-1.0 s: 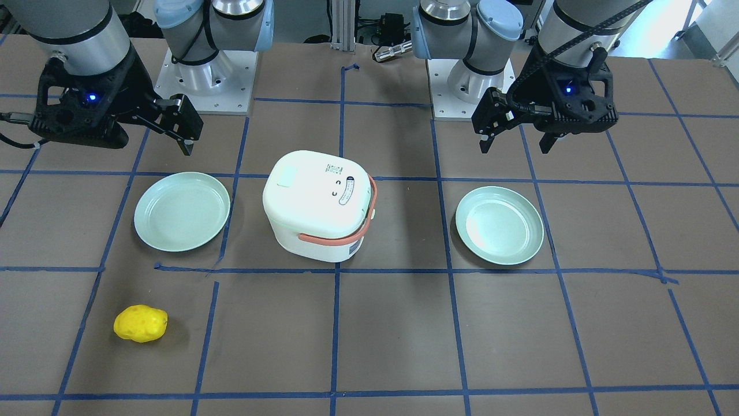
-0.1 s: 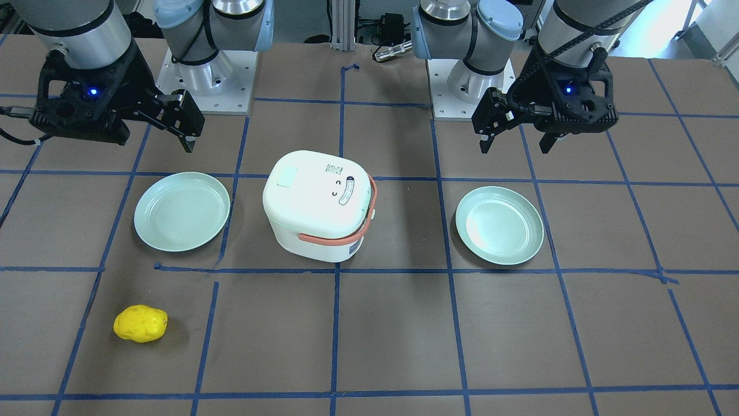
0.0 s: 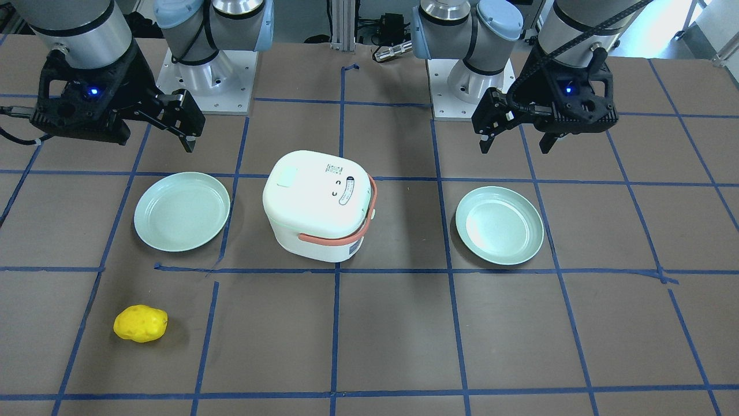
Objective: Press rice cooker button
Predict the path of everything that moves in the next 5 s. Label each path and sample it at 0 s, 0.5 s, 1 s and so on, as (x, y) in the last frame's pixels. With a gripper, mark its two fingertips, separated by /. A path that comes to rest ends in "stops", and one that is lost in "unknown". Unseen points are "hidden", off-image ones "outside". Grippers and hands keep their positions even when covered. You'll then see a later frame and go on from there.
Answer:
white rice cooker lid: (318, 192) (318, 192) (318, 192) (318, 192) (318, 192) (318, 192) (318, 192) (318, 192) (318, 191) (318, 189) (328, 174)
robot's right gripper: (189, 148)/(127, 140) (190, 148)/(129, 140) (200, 150)/(154, 144) (224, 153)/(224, 153) (259, 166)/(259, 166) (276, 176)/(276, 176) (282, 176)/(282, 176) (283, 177)/(283, 177) (283, 178)/(283, 178) (282, 178)/(282, 178) (283, 179)/(248, 171)

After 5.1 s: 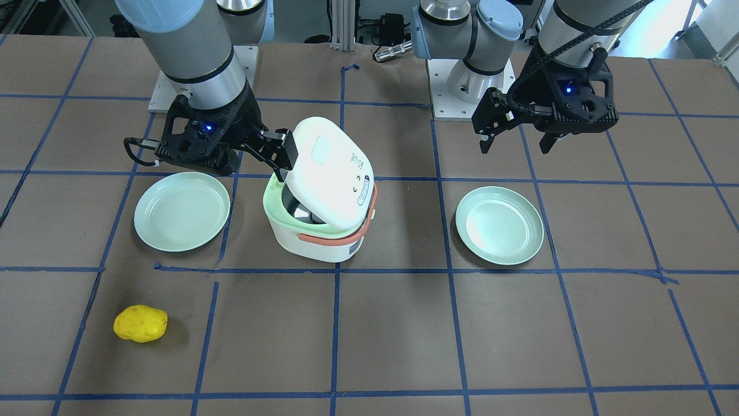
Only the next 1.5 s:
white rice cooker lid: (330, 172) (341, 171) (351, 170) (359, 170)
robot's right gripper: (280, 178)/(240, 169) (248, 176)/(191, 165) (191, 171)/(130, 162) (185, 167)/(124, 157)

